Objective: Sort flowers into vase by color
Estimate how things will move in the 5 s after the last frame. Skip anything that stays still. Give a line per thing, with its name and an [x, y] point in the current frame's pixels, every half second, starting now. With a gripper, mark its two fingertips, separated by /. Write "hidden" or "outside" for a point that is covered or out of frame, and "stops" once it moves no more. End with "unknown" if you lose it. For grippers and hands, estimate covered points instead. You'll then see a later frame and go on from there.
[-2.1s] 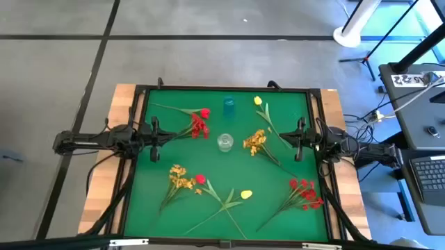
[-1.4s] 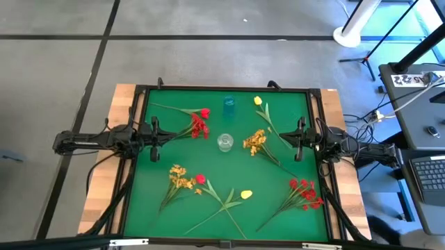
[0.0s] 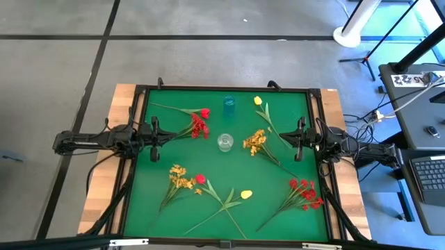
robot's right gripper: [279, 136]/[279, 135] [279, 136]/[279, 135] [279, 136]/[279, 135] [279, 136]/[279, 135] [279, 136]/[279, 135] [279, 136]/[279, 135] [279, 135]/[280, 135] [282, 132]/[282, 132] [285, 121]/[285, 121] [275, 123]/[276, 123] [277, 136]/[277, 136]

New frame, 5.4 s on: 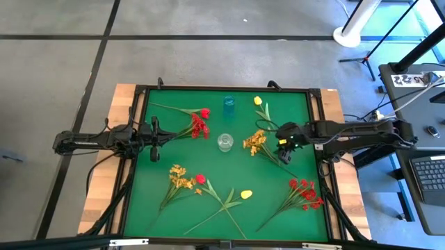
yellow-orange flower bunch: [261, 147] [262, 145] [263, 144] [249, 142] [243, 127] [253, 127] [237, 117] [235, 117] [237, 120] [240, 122] [243, 125]
robot's right gripper: [274, 153]/[277, 146] [269, 160]/[273, 152] [270, 157]/[273, 149] [258, 148]/[258, 146] [248, 137]/[248, 137] [243, 134]/[243, 134] [231, 125]/[231, 124] [229, 128]/[229, 125] [233, 137]/[234, 126] [254, 133]/[256, 120] [264, 142]/[261, 128]

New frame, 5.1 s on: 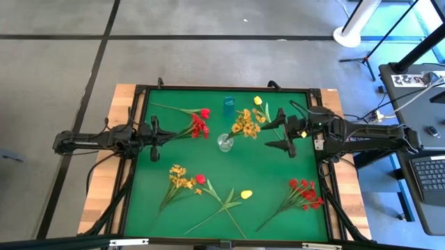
red flower bunch: [193, 128] [193, 128] [193, 128] [193, 128] [193, 126] [194, 123] [199, 111] [212, 91] [218, 75] [223, 63] [230, 61]
robot's left gripper: [176, 135]/[176, 135] [172, 130]/[172, 130] [179, 126]/[180, 129] [173, 132]/[178, 139] [170, 137]/[176, 144] [178, 135]/[179, 137] [186, 124]/[186, 124] [200, 104]/[200, 104] [213, 90]/[213, 91] [225, 79]/[225, 79] [229, 78]/[229, 78]

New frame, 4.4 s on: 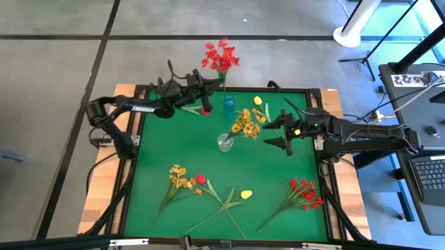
red flower bunch: [222, 64] [228, 61] [231, 67] [232, 81] stops
red tulip: [190, 108] [190, 108] [190, 108] [190, 108] [190, 108] [190, 108] [190, 108] [189, 106] [188, 103] [204, 85] [204, 85]
robot's left gripper: [223, 81]/[223, 81] [229, 78]/[229, 78] [231, 86]/[232, 87] [223, 91]/[226, 97] [197, 98]/[201, 105] [184, 102]/[187, 108] [182, 106]/[184, 112] [182, 110]/[183, 112] [185, 107]/[185, 107] [208, 97]/[208, 97] [214, 94]/[214, 94]

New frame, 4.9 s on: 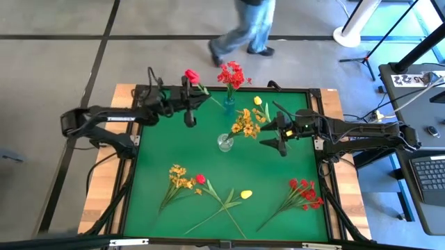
red flower bunch: [232, 80] [232, 80] [234, 81] [231, 84] [198, 112] [183, 136] stops
red tulip: [202, 87] [216, 76] [218, 77] [218, 78] [218, 81] [220, 85] [220, 84] [214, 83] [205, 82] [196, 81] [194, 81]
blue glass vase: [229, 107] [229, 107] [229, 106] [230, 105] [226, 109] [226, 118] [226, 123] [225, 121] [224, 115] [223, 109] [223, 110]
robot's left gripper: [211, 95]/[211, 95] [219, 82]/[219, 82] [220, 83]/[220, 83] [221, 85]/[221, 85] [220, 87]/[220, 87] [222, 94]/[222, 94] [222, 93]/[222, 93] [221, 93]/[221, 93] [204, 89]/[204, 89] [196, 95]/[196, 95] [197, 94]/[197, 94]
robot's right gripper: [260, 142]/[260, 130] [259, 141]/[260, 129] [259, 140]/[260, 128] [259, 140]/[260, 128] [259, 140]/[260, 128] [259, 140]/[260, 128] [259, 140]/[260, 129] [260, 143]/[260, 131] [261, 133]/[264, 121] [259, 127]/[263, 115] [257, 104]/[262, 94]

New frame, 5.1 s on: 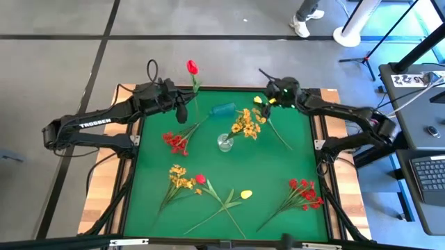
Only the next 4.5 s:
red flower bunch: [181, 139] [181, 141] [179, 137] [178, 136] [178, 136] [178, 136] [178, 136] [177, 133] [175, 130] [173, 125]
red tulip: [194, 81] [195, 82] [197, 84] [197, 85] [198, 86] [198, 87] [198, 87] [198, 87] [193, 87] [181, 87]
blue glass vase: [223, 110] [225, 118] [225, 120] [224, 121] [223, 121] [223, 120] [223, 119] [223, 116] stops
robot's left gripper: [197, 93]/[197, 93] [198, 96]/[198, 96] [198, 98]/[198, 98] [198, 98]/[198, 99] [197, 100]/[198, 100] [197, 100]/[198, 100] [198, 101]/[198, 101] [198, 101]/[198, 101] [199, 101]/[199, 102] [189, 101]/[189, 101]
robot's right gripper: [252, 102]/[257, 92] [235, 112]/[235, 100] [234, 126]/[233, 115] [232, 127]/[232, 118] [233, 126]/[234, 113] [226, 122]/[227, 109] [226, 124]/[226, 114] [227, 124]/[227, 116] [224, 117]/[225, 108] [222, 119]/[223, 111]

